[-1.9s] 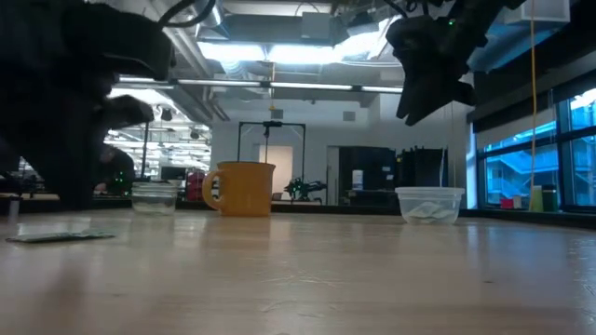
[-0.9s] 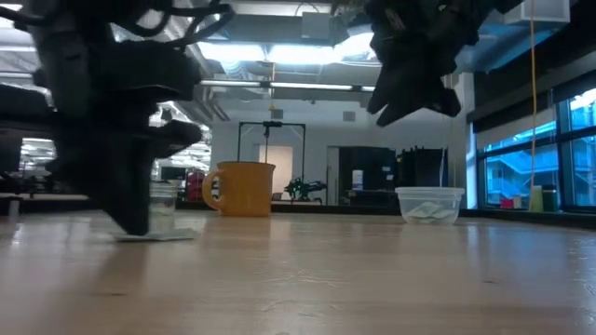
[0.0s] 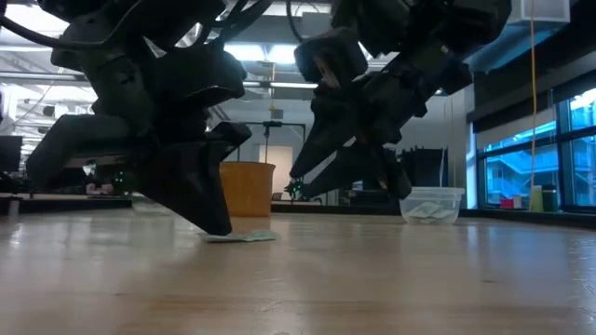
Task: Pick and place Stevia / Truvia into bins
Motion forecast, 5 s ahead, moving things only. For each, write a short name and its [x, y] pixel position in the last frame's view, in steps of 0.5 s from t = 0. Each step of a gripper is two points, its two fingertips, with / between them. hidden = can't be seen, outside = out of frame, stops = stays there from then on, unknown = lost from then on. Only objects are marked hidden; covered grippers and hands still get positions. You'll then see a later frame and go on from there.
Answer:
green sweetener packet: [239, 236] [255, 235] [255, 235] [259, 235] [262, 235] [272, 235] [283, 235] [280, 234] [275, 232] [291, 158] [362, 109]
robot's left gripper: [218, 252]/[218, 252] [237, 241]/[237, 241] [239, 239]/[239, 240] [245, 235]/[245, 235] [260, 227]/[260, 227] [271, 241]/[271, 241] [272, 249]/[272, 249] [271, 250]/[271, 250] [271, 229]/[266, 233] [239, 131]/[236, 131] [234, 70]/[235, 64]
robot's right gripper: [296, 174]/[308, 191] [285, 169]/[300, 192] [284, 167]/[309, 203] [278, 203]/[304, 235] [279, 204]/[303, 235] [276, 199]/[301, 234] [298, 215]/[313, 236] [302, 221]/[308, 231] [303, 225]/[304, 225] [291, 153]/[291, 154] [368, 87]/[368, 88]

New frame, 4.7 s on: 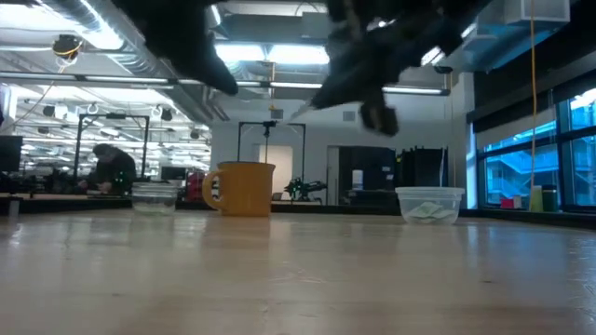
green sweetener packet: [304, 109] [400, 110] [420, 168] [427, 192] [430, 207] stops
robot's left gripper: [237, 95]/[235, 91] [231, 63]/[232, 56] [204, 54]/[205, 48] [180, 84]/[180, 77] [169, 87]/[170, 81] [160, 84]/[161, 78] [144, 61]/[144, 54] [138, 65]/[138, 58] [144, 91]/[144, 85] [144, 94]/[144, 89] [148, 103]/[147, 98]
robot's right gripper: [311, 107]/[311, 107] [404, 102]/[404, 102] [430, 163]/[431, 163] [430, 190]/[431, 190] [428, 189]/[436, 192] [428, 127]/[437, 131] [441, 76]/[448, 81] [428, 50]/[433, 59] [404, 23]/[403, 38] [450, 22]/[445, 37] [478, 7]/[467, 26]

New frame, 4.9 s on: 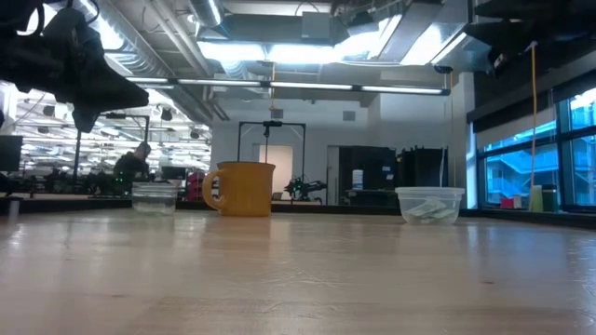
robot's right gripper: [472, 13]/[462, 30] [469, 17]/[460, 34] [466, 43]/[464, 54] [460, 69]/[459, 80] [456, 83]/[454, 93] stops

